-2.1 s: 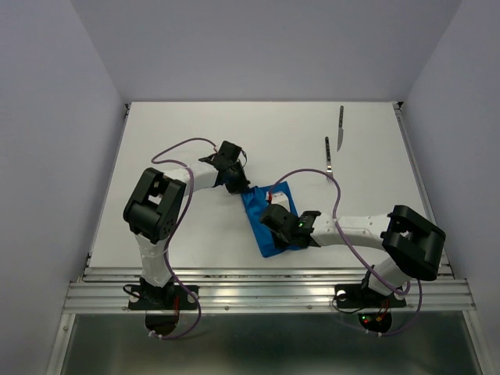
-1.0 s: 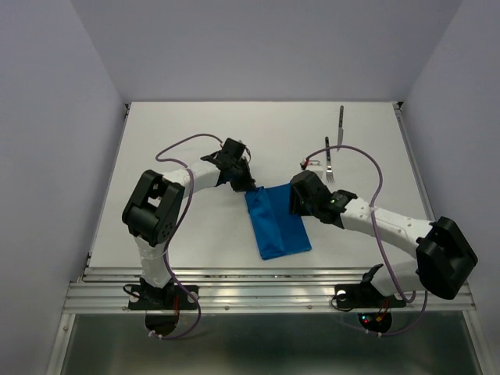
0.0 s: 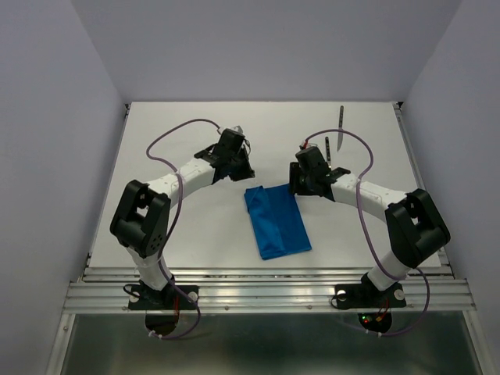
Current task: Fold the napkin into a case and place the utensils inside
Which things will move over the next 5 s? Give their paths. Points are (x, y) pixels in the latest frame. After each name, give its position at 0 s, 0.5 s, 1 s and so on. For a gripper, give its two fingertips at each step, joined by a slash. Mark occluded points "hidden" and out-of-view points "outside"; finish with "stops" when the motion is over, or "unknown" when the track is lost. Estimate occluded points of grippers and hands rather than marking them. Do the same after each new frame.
robot's left gripper: (254, 176)/(254, 176) (251, 190)/(260, 190) (252, 192)/(256, 193) (254, 191)/(261, 192) (251, 194)/(257, 195) (253, 193)/(253, 193) (250, 191)/(256, 192) (248, 191)/(256, 192) (247, 193)/(255, 194) (248, 194)/(253, 195) (253, 193)/(253, 193)

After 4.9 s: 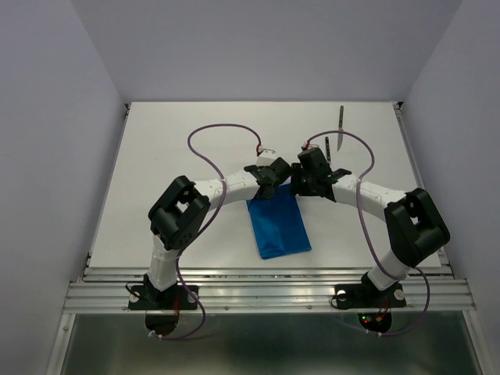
robot's right gripper: (291, 189)/(302, 190) (288, 190)/(299, 191) (287, 189)/(292, 190) (287, 188)/(295, 188) (288, 187)/(288, 187) (285, 187)/(285, 187) (275, 193)/(275, 193) (279, 188)/(285, 189) (287, 192)/(297, 193) (286, 197)/(292, 197) (285, 196)/(289, 196)

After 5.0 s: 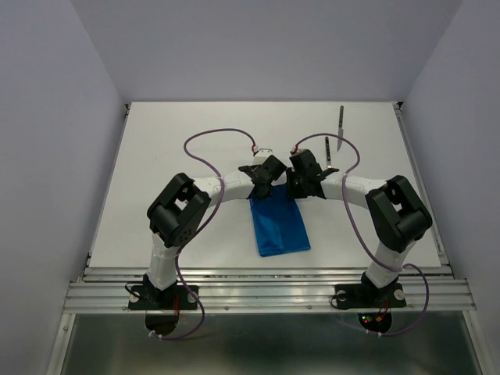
blue napkin: (278, 221) (277, 221) (275, 223) (274, 223) (271, 222) (269, 221) (267, 220) (268, 220) (272, 222) (277, 223) (279, 223)
robot's left gripper: (258, 194)/(258, 194) (259, 194)/(259, 194) (259, 194)/(259, 194) (258, 194)/(258, 194) (258, 195)/(258, 195) (252, 197)/(252, 197) (241, 194)/(247, 192) (242, 197)/(242, 197) (247, 194)/(247, 194) (255, 195)/(255, 195) (264, 195)/(264, 195)
robot's right gripper: (286, 196)/(289, 196) (287, 194)/(287, 194) (278, 196)/(278, 196) (267, 193)/(267, 193) (262, 198)/(262, 198) (260, 197)/(260, 197) (260, 197)/(260, 197) (261, 197)/(261, 197) (269, 197)/(269, 197) (275, 196)/(275, 196) (278, 193)/(278, 193)

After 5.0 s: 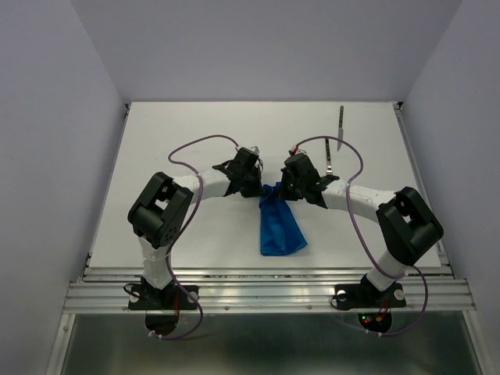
robot's left gripper: (264, 195)/(264, 195) (271, 195)/(271, 195) (271, 195)/(271, 195) (272, 191)/(272, 191) (273, 188)/(273, 188) (274, 192)/(274, 192) (274, 186)/(274, 186) (274, 185)/(274, 185) (263, 187)/(263, 187) (268, 195)/(268, 195) (274, 192)/(274, 192)
robot's right gripper: (278, 193)/(278, 193) (277, 193)/(277, 193) (279, 192)/(279, 192) (278, 192)/(278, 192) (277, 193)/(277, 193) (280, 193)/(280, 193) (291, 195)/(291, 195) (290, 195)/(290, 195) (290, 195)/(290, 195) stops

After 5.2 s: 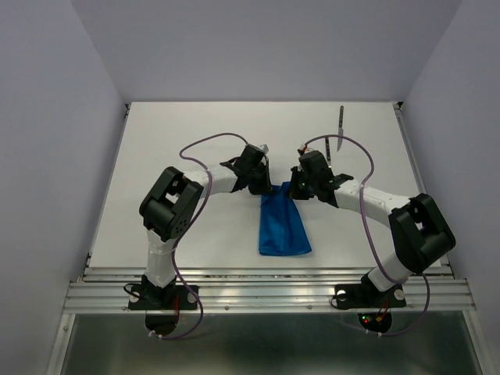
blue napkin: (283, 222) (282, 222) (276, 221) (276, 219) (276, 217) (277, 216) (283, 214) (283, 212) (280, 210) stops
robot's left gripper: (274, 193)/(274, 193) (274, 193)/(274, 193) (274, 192)/(274, 192) (270, 191)/(270, 191) (253, 197)/(253, 197) (262, 209)/(262, 209) (271, 210)/(271, 210) (273, 208)/(273, 208) (255, 220)/(264, 217) (261, 225)/(280, 218) (269, 226)/(288, 219)
robot's right gripper: (285, 194)/(285, 194) (278, 193)/(278, 193) (273, 195)/(273, 195) (273, 192)/(273, 192) (272, 190)/(272, 190) (273, 191)/(273, 191) (272, 191)/(272, 191) (273, 190)/(273, 190) (276, 186)/(276, 186) stops

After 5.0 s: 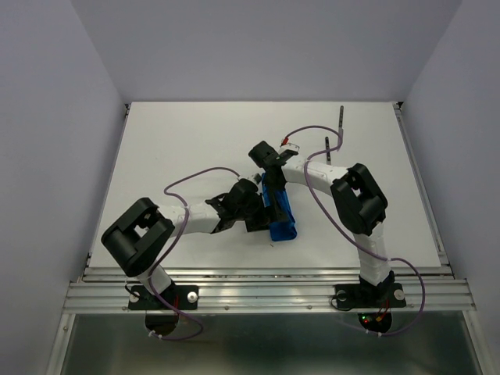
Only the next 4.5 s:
robot's left gripper: (269, 226)/(288, 219) (272, 225)/(291, 217) (276, 224)/(291, 219) (280, 224)/(280, 224) (279, 226)/(279, 226) (278, 227)/(278, 227) (273, 228)/(283, 223) (262, 212)/(269, 209) (265, 183)/(265, 183) (259, 181)/(259, 181)
robot's right gripper: (276, 186)/(276, 186) (276, 186)/(276, 186) (276, 186)/(276, 186) (273, 187)/(274, 187) (267, 186)/(279, 189) (287, 206)/(287, 206) (287, 215)/(287, 215) (286, 211)/(286, 211) (280, 228)/(280, 228) (282, 239)/(282, 239)

